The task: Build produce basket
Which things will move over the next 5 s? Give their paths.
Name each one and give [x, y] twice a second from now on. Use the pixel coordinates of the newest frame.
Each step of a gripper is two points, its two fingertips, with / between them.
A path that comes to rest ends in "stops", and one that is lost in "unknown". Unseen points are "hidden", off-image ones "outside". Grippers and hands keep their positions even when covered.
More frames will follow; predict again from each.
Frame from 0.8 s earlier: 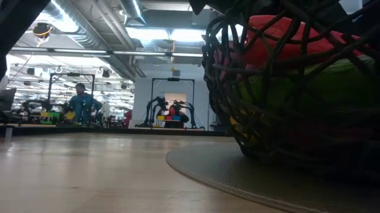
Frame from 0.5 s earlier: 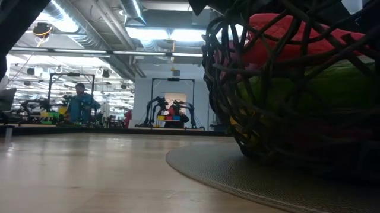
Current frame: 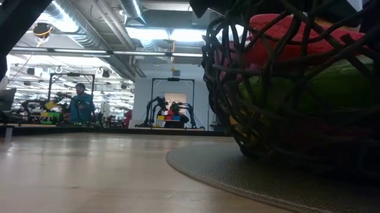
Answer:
robot's left gripper: [341, 38]/outside [334, 49]/[358, 9] [335, 5]/outside outside outside outside outside outside outside outside outside

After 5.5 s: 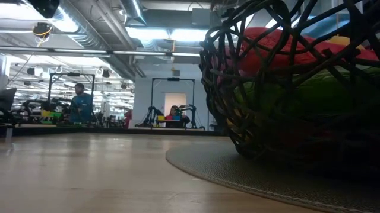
robot's left gripper: outside outside [66, 6]/outside [70, 27]/[43, 12] [61, 33]/[27, 19] stops
robot's right gripper: outside outside outside [312, 25]/[312, 25] [312, 32]/[312, 32] [312, 32]/[312, 32] [312, 32]/[312, 32] [312, 32]/[312, 32] [314, 30]/[314, 30] stops

